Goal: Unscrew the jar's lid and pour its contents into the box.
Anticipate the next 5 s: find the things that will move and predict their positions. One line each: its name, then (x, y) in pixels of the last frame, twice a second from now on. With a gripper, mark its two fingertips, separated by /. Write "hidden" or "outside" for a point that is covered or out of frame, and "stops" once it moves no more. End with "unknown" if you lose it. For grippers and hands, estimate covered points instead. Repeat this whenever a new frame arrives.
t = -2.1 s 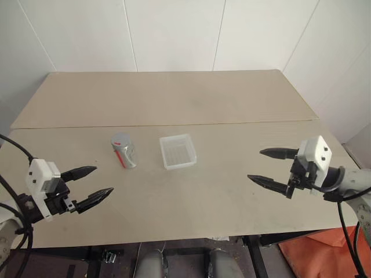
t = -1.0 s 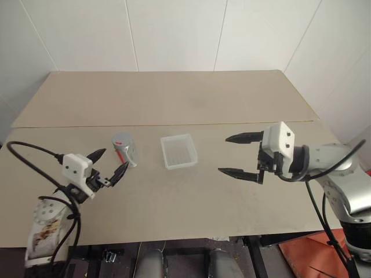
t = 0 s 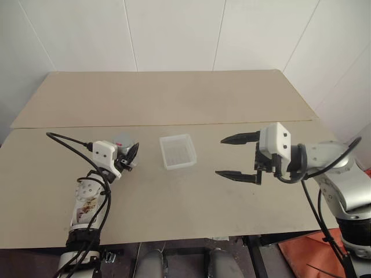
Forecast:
silver jar with red stripe: (125, 152) (123, 150) (156, 144) (168, 143) (166, 147) (160, 151) (161, 141) (161, 139) (157, 141) (157, 142) (163, 140)
grey lid with red mark: (121, 140) (119, 137) (151, 126) (165, 125) (164, 130) (157, 132) (158, 124) (158, 122) (154, 125) (154, 126) (161, 124)
left gripper: (117, 138)/(139, 142) (126, 136)/(141, 145) (169, 130)/(173, 144) (181, 131)/(184, 146) (180, 136)/(183, 153) (176, 140)/(177, 158) (178, 129)/(177, 146) (176, 126)/(176, 143) (172, 129)/(173, 145) (173, 130)/(174, 146) (178, 128)/(179, 144)
right gripper: (220, 141)/(215, 171) (208, 132)/(202, 165) (170, 108)/(160, 136) (163, 113)/(151, 133) (155, 119)/(154, 139) (151, 120)/(162, 146) (162, 108)/(156, 136) (156, 106)/(142, 132) (173, 103)/(160, 128) (180, 102)/(167, 127) (161, 106)/(148, 132)

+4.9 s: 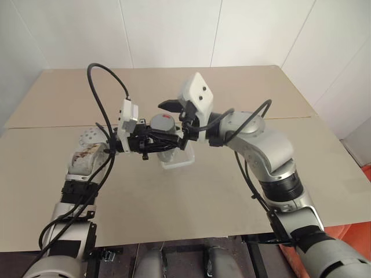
silver jar with red stripe: (165, 140) (158, 141) (159, 142) (158, 142) (157, 142) (153, 141) (141, 127) (155, 115) (174, 112) (170, 104) (138, 120)
grey lid with red mark: (162, 123) (155, 125) (157, 127) (168, 119) (182, 110) (202, 108) (216, 168) (219, 167) stops
small brown pellet: hidden hidden hidden hidden hidden hidden hidden hidden (180, 136) (176, 155) (176, 155)
left gripper: (180, 128)/(180, 144) (173, 129)/(176, 144) (174, 131)/(176, 146) (173, 131)/(175, 146) (172, 131)/(174, 146) (168, 129)/(170, 144) (148, 118)/(158, 127) (167, 105)/(167, 119) (187, 115)/(192, 116) (183, 103)/(188, 104) (132, 111)/(151, 115)
right gripper: (158, 105)/(145, 131) (174, 109)/(161, 134) (177, 117)/(166, 145) (178, 109)/(166, 133) (186, 100)/(174, 120) (200, 100)/(190, 114) (213, 162)/(203, 168) (220, 136)/(207, 155) (212, 130)/(202, 152) (211, 132)/(201, 154) (216, 127)/(202, 149)

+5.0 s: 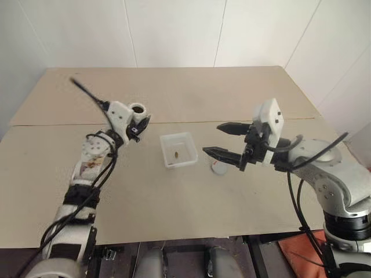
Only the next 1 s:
silver jar with red stripe: (138, 120) (138, 135) (137, 147)
left gripper: (132, 111)/(151, 115) (129, 134)/(147, 143) (118, 157)/(136, 174)
right gripper: (216, 127)/(202, 149) (220, 131)/(207, 153) (229, 139)/(217, 160)

